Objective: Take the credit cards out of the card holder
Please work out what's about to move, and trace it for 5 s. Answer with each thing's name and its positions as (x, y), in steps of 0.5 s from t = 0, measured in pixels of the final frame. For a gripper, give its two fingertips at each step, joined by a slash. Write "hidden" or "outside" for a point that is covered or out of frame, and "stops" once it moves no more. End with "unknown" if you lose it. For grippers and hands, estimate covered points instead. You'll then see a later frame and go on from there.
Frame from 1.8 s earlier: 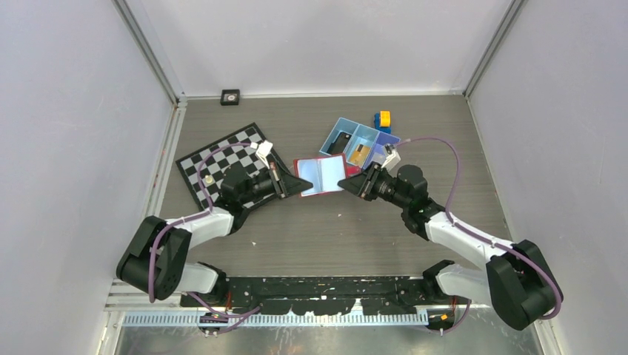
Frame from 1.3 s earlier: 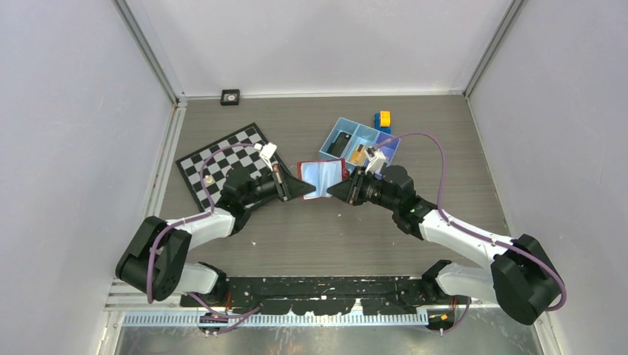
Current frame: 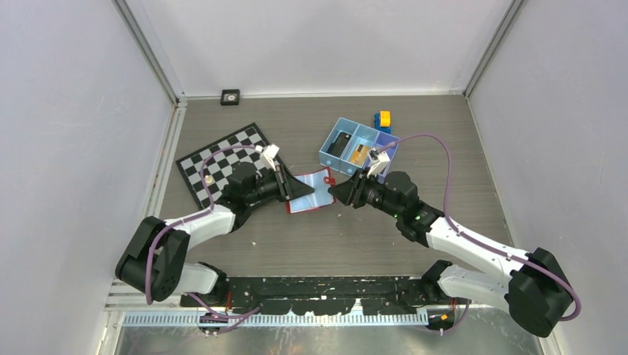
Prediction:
robot's right gripper: (329, 189)/(333, 188) (331, 193)/(333, 192) (329, 192)/(331, 192) (328, 190)/(329, 190) (327, 193)/(328, 193) (322, 199)/(323, 198) (320, 199)/(322, 199) (317, 197)/(327, 196) (318, 195)/(331, 193) (323, 193)/(325, 192) (324, 192)/(325, 192)

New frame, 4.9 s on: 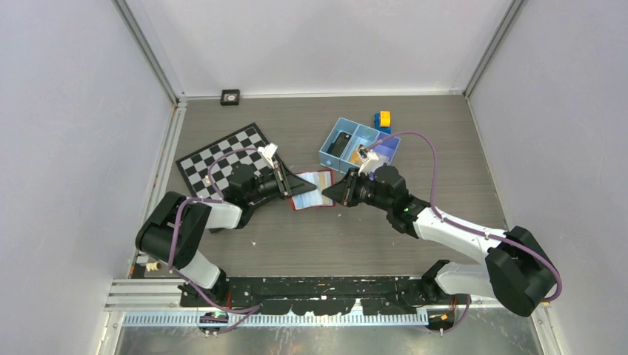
red card holder: (312, 189) (316, 190) (315, 192) (308, 198) (313, 194) (319, 190) (317, 189) (323, 185) (325, 183) (320, 185) (316, 186)
robot's left gripper: (315, 187)/(316, 186) (315, 187)/(317, 185) (302, 187)/(311, 184) (307, 197)/(319, 195) (306, 196)/(312, 195) (292, 194)/(299, 189) (298, 195)/(310, 189) (291, 198)/(307, 191) (284, 192)/(298, 186) (295, 193)/(306, 187) (293, 186)/(304, 184)
robot's right gripper: (324, 192)/(325, 192) (327, 191)/(327, 191) (329, 193)/(330, 193) (321, 199)/(322, 199) (324, 200)/(325, 200) (335, 190)/(335, 190) (331, 190)/(331, 190) (334, 191)/(335, 191) (339, 185)/(340, 186) (332, 188)/(333, 188) (329, 189)/(329, 189)

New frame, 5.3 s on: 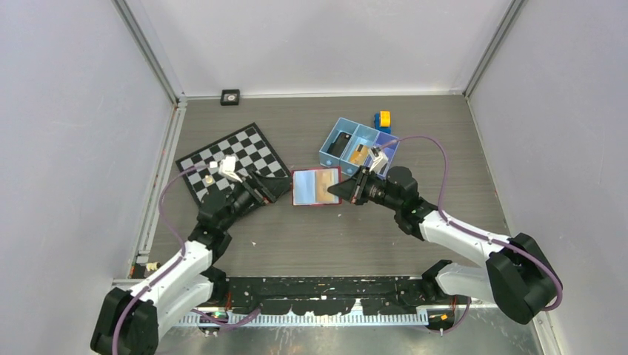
red card holder: (316, 186) (322, 171) (321, 176) (317, 175) (316, 175) (315, 176) (314, 178) (314, 179) (315, 180) (315, 180) (310, 181)
robot's left gripper: (277, 179)/(290, 177) (280, 179)/(295, 172) (300, 192)/(313, 185) (312, 187)/(321, 183) (312, 182)/(319, 180) (309, 179)/(310, 179) (310, 181)/(311, 181) (309, 182)/(310, 181) (310, 182)/(310, 182) (309, 183)/(310, 183) (303, 183)/(304, 183)
robot's right gripper: (330, 189)/(331, 189) (334, 173)/(335, 173) (333, 179)/(334, 179) (329, 178)/(330, 178) (328, 178)/(329, 178) (327, 179)/(327, 179) (327, 179)/(334, 180) (332, 179)/(335, 180) (323, 184)/(330, 185) (324, 184)/(326, 184) (329, 178)/(332, 179)

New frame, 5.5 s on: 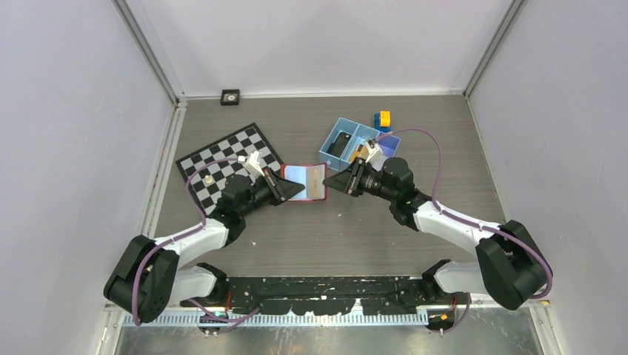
red card holder: (304, 182) (305, 183) (305, 184) (308, 185) (311, 188) (316, 184) stops
robot's left gripper: (302, 185)/(303, 185) (303, 188)/(304, 187) (303, 188)/(304, 188) (306, 189)/(307, 189) (318, 193)/(319, 193) (320, 189)/(321, 189) (318, 183)/(318, 182) (318, 182)/(318, 181) (318, 182)/(319, 182) (319, 185)/(319, 185) (318, 188)/(319, 187)

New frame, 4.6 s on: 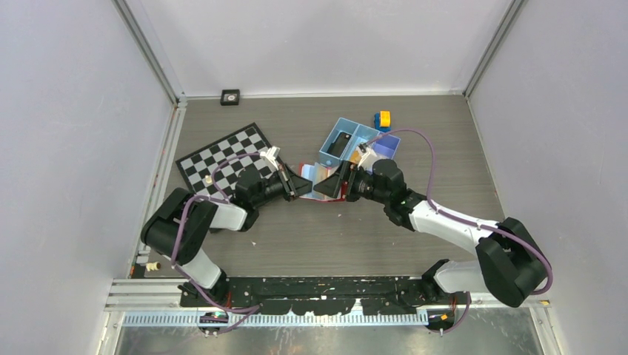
red card holder: (321, 182) (319, 183) (317, 185) (318, 186) (314, 185) (313, 184) (313, 182) stops
robot's right gripper: (315, 187)/(329, 189) (313, 188)/(327, 190) (314, 190)/(327, 192) (311, 190)/(326, 192) (313, 190)/(324, 192) (315, 187)/(324, 188) (313, 189)/(324, 191) (321, 181)/(326, 183) (326, 180)/(327, 181) (321, 182)/(321, 182) (319, 183)/(320, 184)

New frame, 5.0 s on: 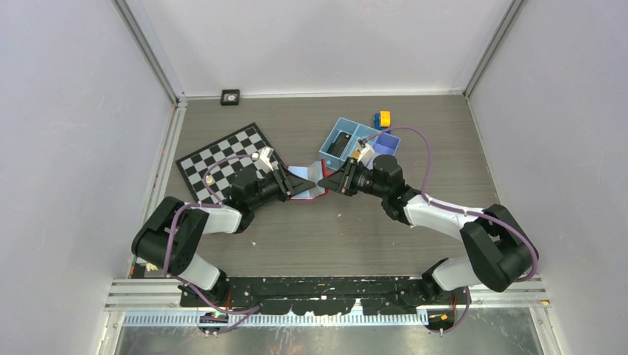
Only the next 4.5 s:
robot's right gripper: (318, 183)/(320, 184) (315, 185)/(320, 186) (321, 181)/(326, 183) (329, 179)/(333, 181) (329, 178)/(332, 180) (328, 178)/(329, 179) (325, 180)/(326, 180) (322, 182)/(323, 183) (325, 183)/(326, 183) (317, 188)/(327, 191)

